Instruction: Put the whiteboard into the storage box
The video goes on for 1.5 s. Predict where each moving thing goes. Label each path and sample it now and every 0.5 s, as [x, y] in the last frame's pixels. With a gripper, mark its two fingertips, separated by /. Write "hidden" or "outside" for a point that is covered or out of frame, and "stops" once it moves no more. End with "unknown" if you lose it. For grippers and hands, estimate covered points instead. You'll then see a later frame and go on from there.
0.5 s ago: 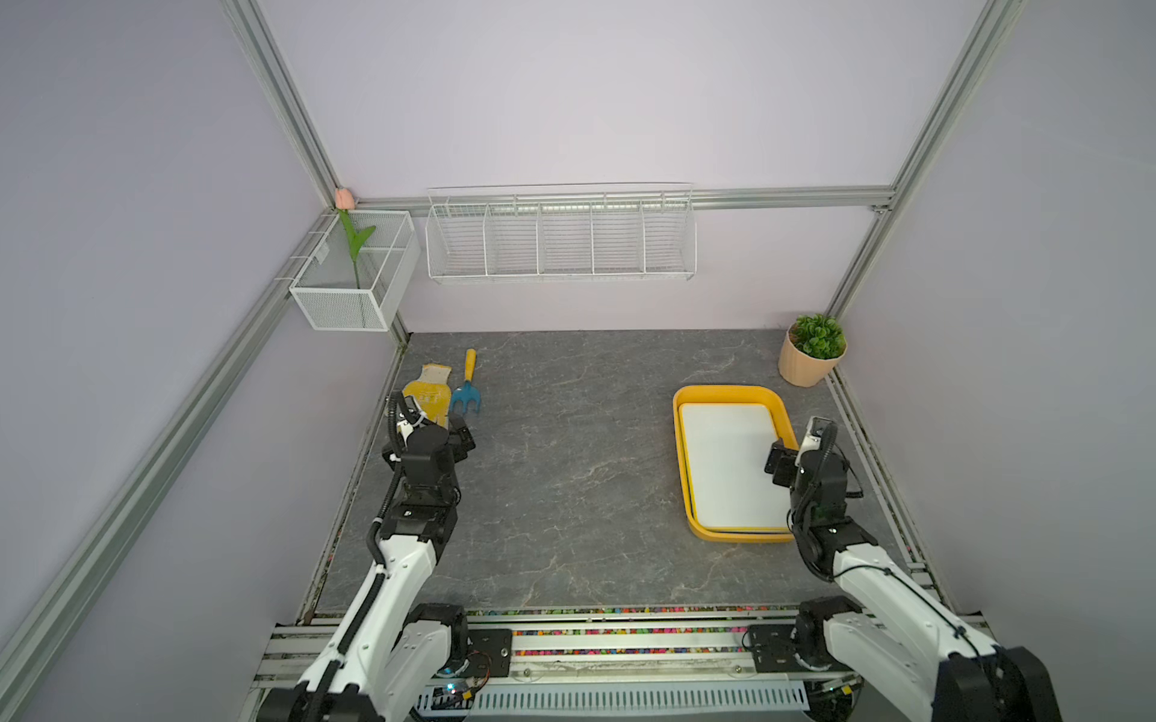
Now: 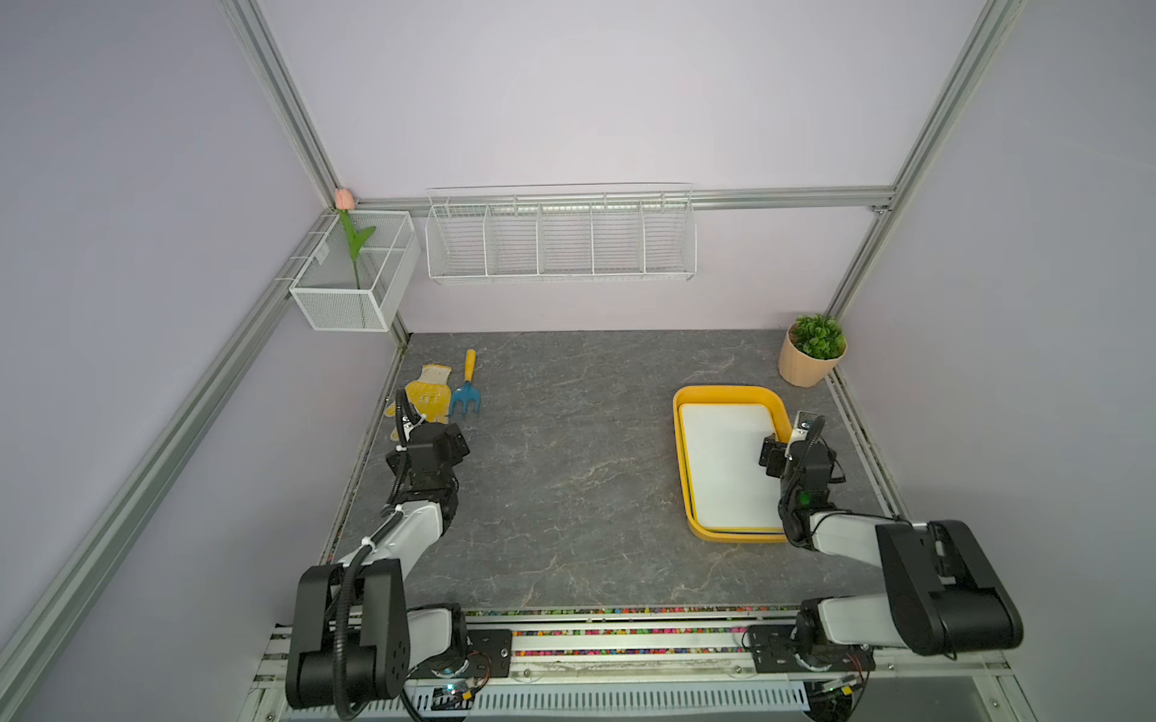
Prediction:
robot's left gripper: [400, 449]/[443, 429] [415, 438]/[456, 422] [425, 438]/[468, 426] [425, 435]/[468, 423]

